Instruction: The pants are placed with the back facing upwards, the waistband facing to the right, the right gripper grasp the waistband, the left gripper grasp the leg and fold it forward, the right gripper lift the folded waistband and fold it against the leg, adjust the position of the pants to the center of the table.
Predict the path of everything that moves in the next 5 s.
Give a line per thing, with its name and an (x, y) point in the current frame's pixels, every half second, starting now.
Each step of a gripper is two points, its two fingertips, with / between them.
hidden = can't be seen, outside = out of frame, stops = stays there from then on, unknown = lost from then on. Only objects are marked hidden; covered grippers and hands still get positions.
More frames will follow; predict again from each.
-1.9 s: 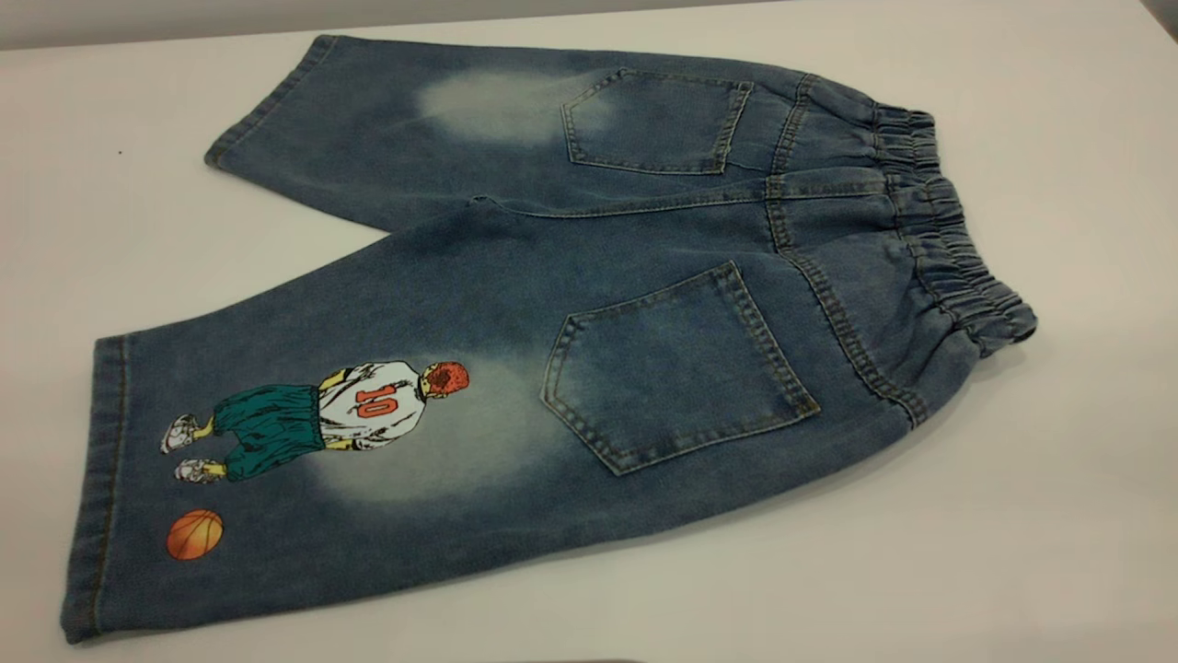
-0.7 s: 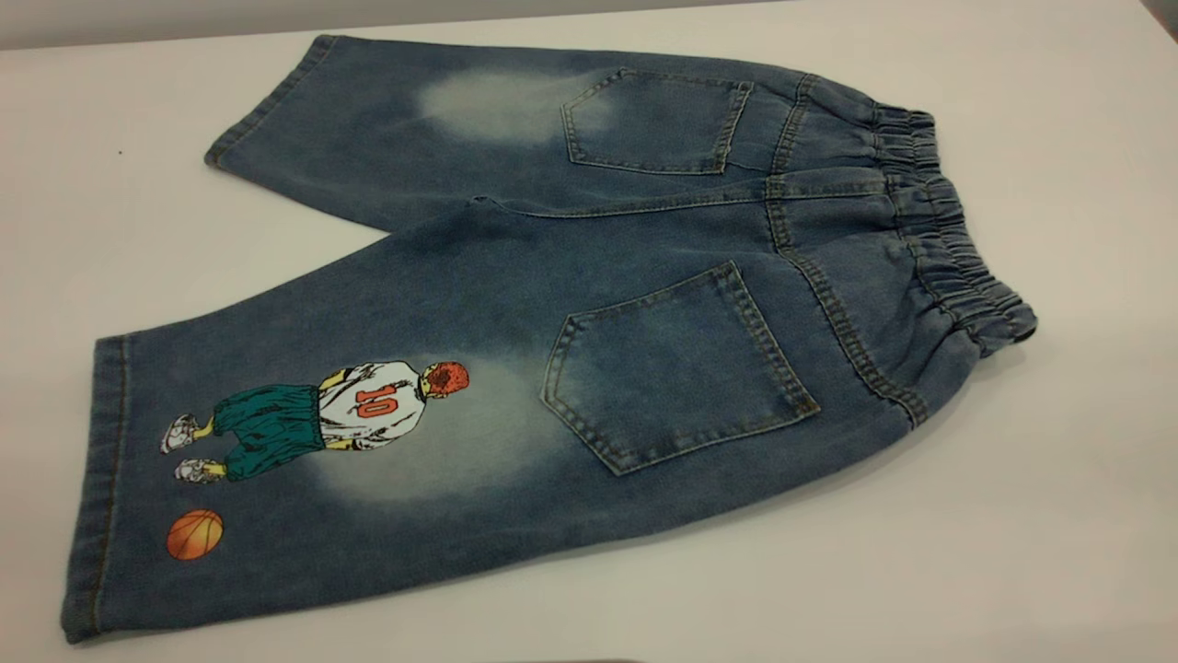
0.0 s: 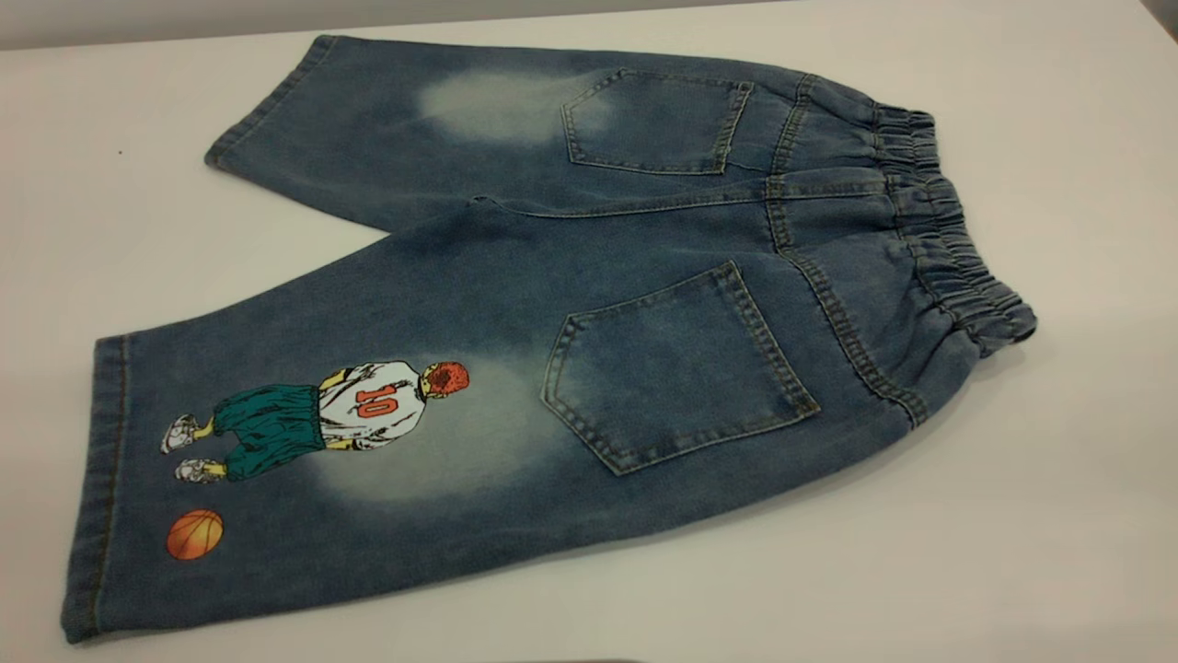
robot's left gripper: outside outside outside outside outside outside outside outside outside (18, 611)/(118, 602) (71, 637)/(137, 633)
robot's right gripper: outside outside (1149, 102)/outside (962, 254)/(1044, 301) (945, 302)/(1022, 345) (954, 322)/(1025, 367) (945, 325)/(973, 345) (957, 333)/(961, 336) stops

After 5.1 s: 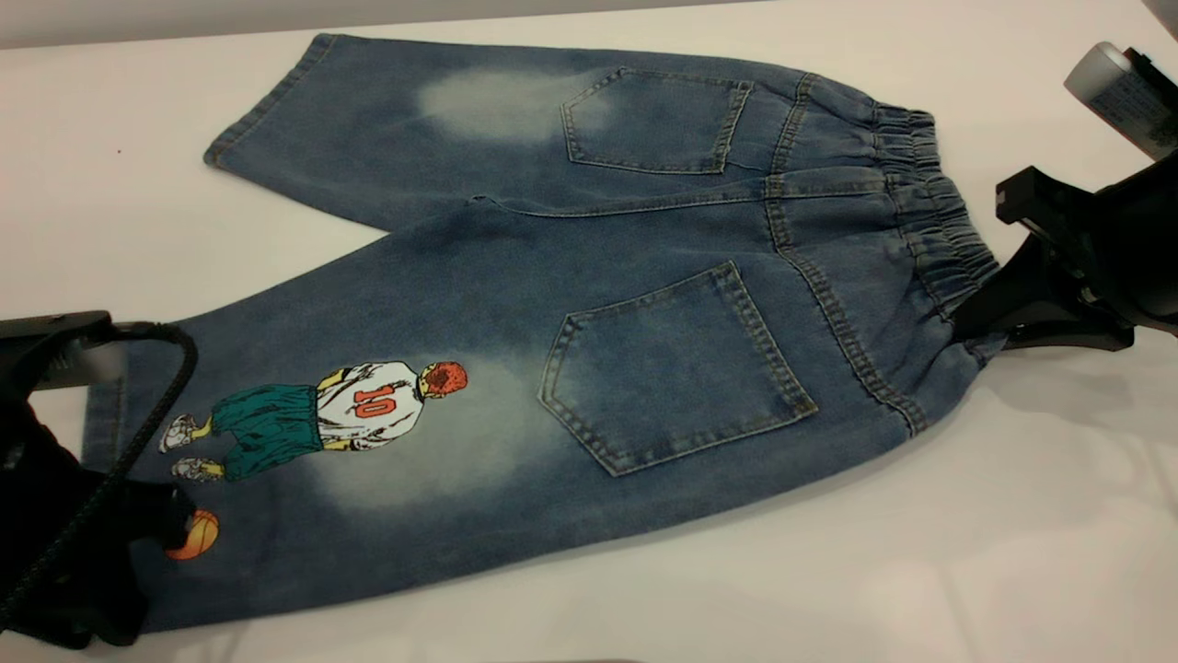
blue denim pants: (548, 320) (551, 277) (556, 188) (567, 124) (598, 85) (616, 87) (636, 89) stops
robot's left gripper: (88, 634)/(122, 632) (140, 429)/(147, 428) (191, 141)/(198, 141) (246, 16)/(252, 16) (171, 29)/(177, 28) (217, 4)/(222, 3) (275, 44)/(280, 43) (336, 42)/(341, 42) (333, 13)/(366, 12) (319, 54)/(359, 54) (294, 34)/(335, 38)
robot's right gripper: (956, 332)/(962, 336) (936, 225)/(939, 228) (946, 66)/(950, 69) (924, 9)/(927, 12) (1000, 6)/(1003, 10) (1008, 3)/(1011, 7) outside (968, 24)/(971, 26) outside outside/(974, 26) (959, 73)/(1007, 125)

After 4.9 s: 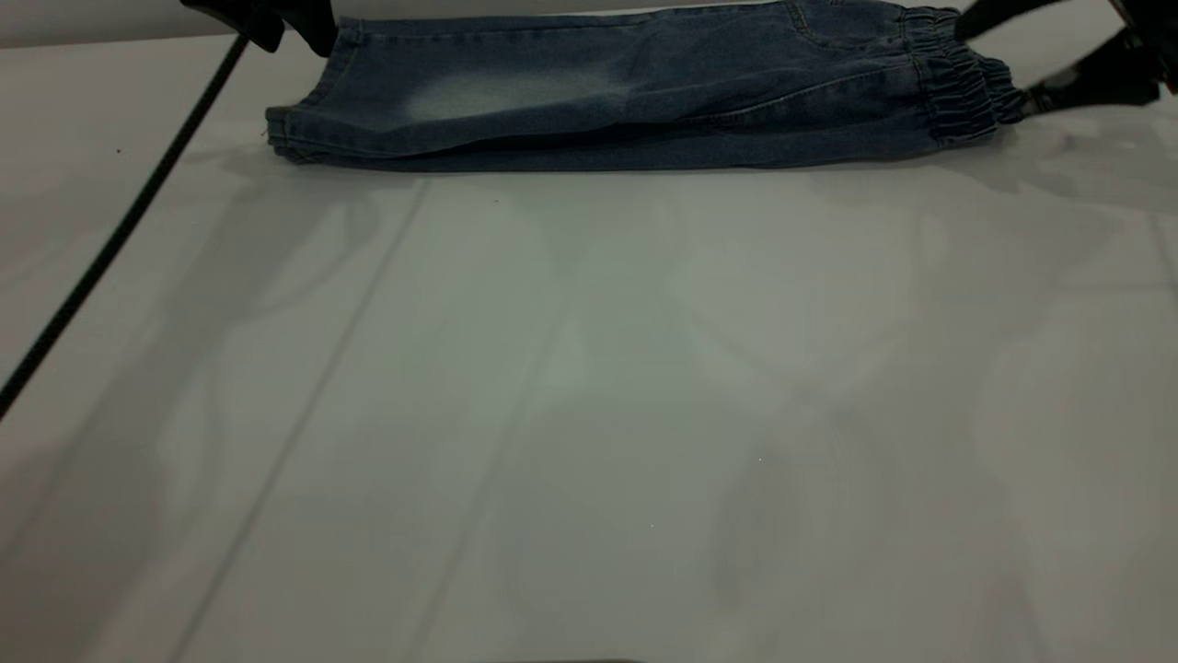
blue denim pants: (648, 92) (633, 90) (618, 89) (624, 82) (642, 77) (654, 92) (622, 118) (617, 114) (676, 119) (660, 133) (651, 145)
robot's left gripper: (294, 37)/(335, 41) (332, 36)/(373, 42) (402, 26)/(443, 33) (514, 54)/(553, 61) (576, 127)/(614, 132) (508, 30)/(547, 42) (371, 53)/(409, 64) (407, 148)/(443, 156) (507, 160)/(544, 169) outside outside
robot's right gripper: (953, 49)/(998, 103) (942, 96)/(985, 144) (923, 89)/(946, 120) (937, 50)/(939, 55) outside outside outside outside outside outside outside/(562, 4)

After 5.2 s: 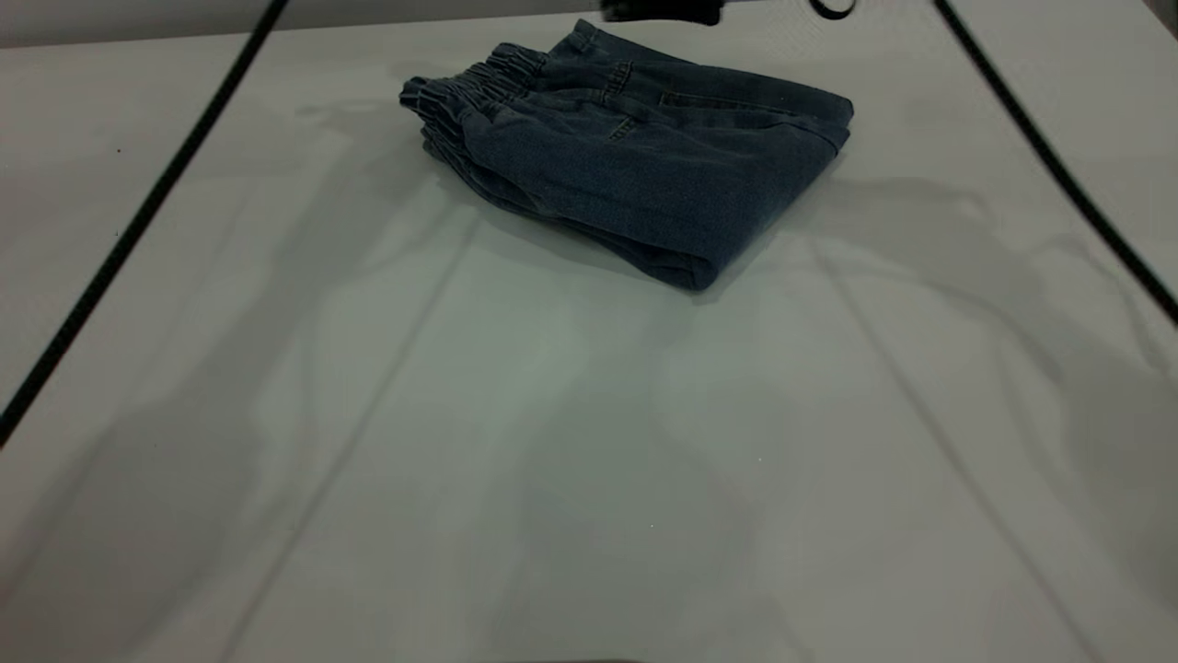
blue denim pants: (650, 151) (650, 153) (650, 154) (658, 164) (663, 171) (665, 173) (668, 176) (674, 180) (679, 183) stops
robot's left gripper: outside outside/(543, 25) (623, 154)/(631, 187) (627, 173)/(666, 186) (632, 88)/(667, 108) (672, 105)/(677, 137) (680, 174)/(683, 204) (676, 187)/(714, 197) (728, 181)/(770, 182) (694, 55)/(735, 59) outside
robot's right gripper: outside/(595, 11) outside/(861, 7) (889, 48)/(947, 66) (893, 47)/(951, 63) (893, 46)/(951, 64) (884, 55)/(942, 79) (882, 62)/(939, 87) (934, 45)/(990, 78) (933, 46)/(989, 79) outside/(1009, 13) outside

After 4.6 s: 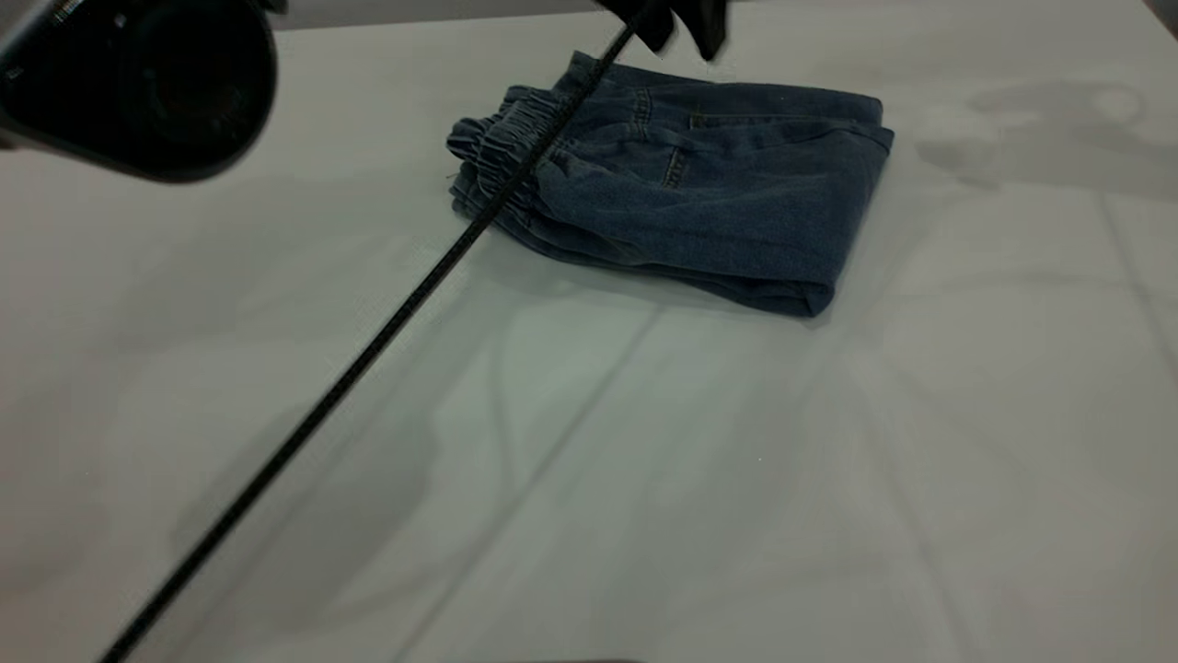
robot's left gripper: (676, 33)/(717, 38) outside outside outside outside outside outside outside outside outside outside

